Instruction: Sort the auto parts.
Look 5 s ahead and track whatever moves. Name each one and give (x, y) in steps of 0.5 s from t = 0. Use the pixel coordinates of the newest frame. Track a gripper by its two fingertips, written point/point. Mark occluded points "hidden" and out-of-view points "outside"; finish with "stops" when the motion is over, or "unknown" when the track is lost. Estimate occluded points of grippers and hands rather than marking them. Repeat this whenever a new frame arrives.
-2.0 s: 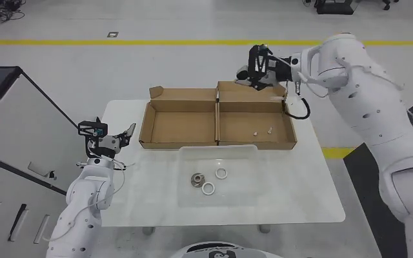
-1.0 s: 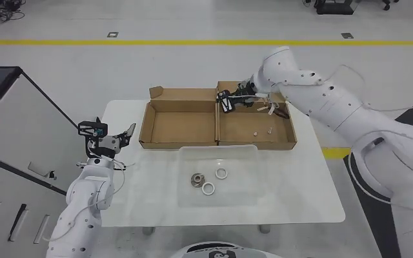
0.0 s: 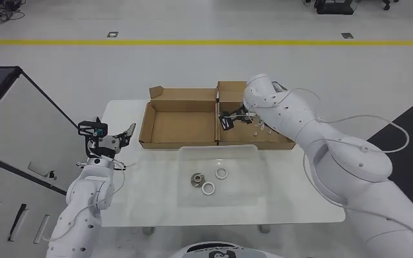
robot's right gripper: (242, 118)/(242, 118) (245, 122)/(245, 122) (245, 128)/(245, 128) (247, 132)/(246, 129) (247, 133)/(241, 119) (244, 129)/(235, 99) (240, 116)/(234, 82) (231, 107)/(228, 70) (241, 112)/(239, 70) (266, 131)/(264, 86) (279, 146)/(277, 99)

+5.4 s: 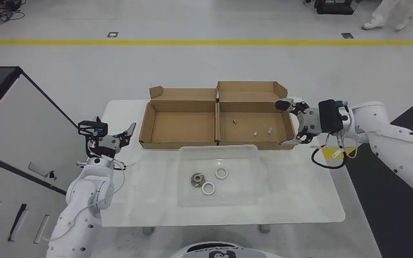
robot's left gripper: (95, 119)/(137, 125) (132, 107)/(168, 133) (174, 107)/(197, 143) (205, 131)/(216, 170) (214, 145)/(219, 184) (218, 151)/(223, 189) (222, 151)/(227, 188) (221, 151)/(226, 187) (222, 155)/(225, 191) (222, 162)/(225, 182) (221, 160)/(223, 177)

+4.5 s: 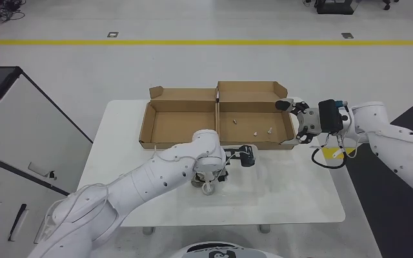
white ring: (221, 173) (221, 173) (221, 173) (221, 173) (221, 173) (221, 172) (222, 171) (217, 164) (206, 154) (199, 148) (199, 146)
robot's left gripper: (222, 162)/(225, 182) (221, 160)/(223, 177) (220, 162)/(222, 174) (220, 163)/(222, 173) (220, 164)/(222, 174) (219, 166)/(220, 174) (220, 167)/(220, 167) (215, 161)/(215, 161) (203, 151)/(204, 152) (200, 137)/(200, 138) (200, 137)/(200, 138)

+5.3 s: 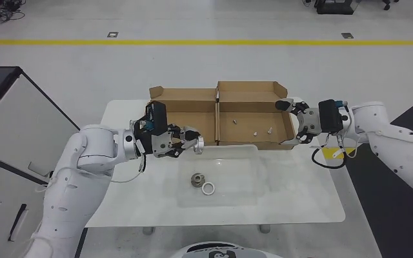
white ring: (199, 145) (194, 140) (166, 129) (139, 124) (137, 127) (107, 123) (118, 129) (129, 133) (113, 131) (126, 127) (178, 117)
robot's left gripper: (200, 137)/(200, 138) (200, 132)/(200, 133) (177, 120)/(176, 121) (146, 112)/(145, 113) (164, 125)/(164, 126) (104, 107)/(103, 108) (141, 121)/(141, 122) (122, 120)/(121, 121) (112, 117)/(111, 118) (129, 111)/(128, 112) (179, 103)/(179, 104)

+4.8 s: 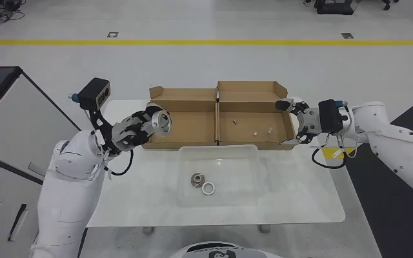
white ring: (162, 123) (201, 107) (206, 121) (204, 124) (201, 125) (197, 126) (196, 127) stops
robot's left gripper: (168, 115)/(168, 116) (203, 102)/(203, 102) (205, 120)/(206, 120) (201, 120)/(201, 121) (197, 117)/(197, 118) (195, 122)/(195, 122) (192, 127)/(192, 128) (186, 111)/(200, 133) (188, 106)/(201, 131) (195, 103)/(206, 130) (198, 114)/(210, 147)

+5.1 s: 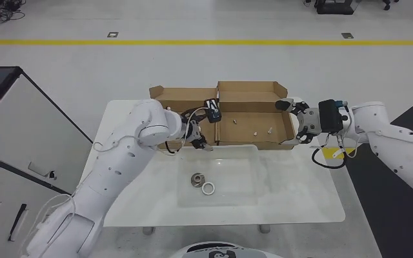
robot's left gripper: (199, 117)/(211, 152) (205, 131)/(216, 169) (206, 138)/(216, 176) (202, 151)/(210, 187) (201, 162)/(205, 191) (199, 169)/(201, 187) (197, 170)/(199, 187) (197, 171)/(199, 188) (197, 172)/(199, 188) (197, 172)/(199, 188) (197, 176)/(198, 182)

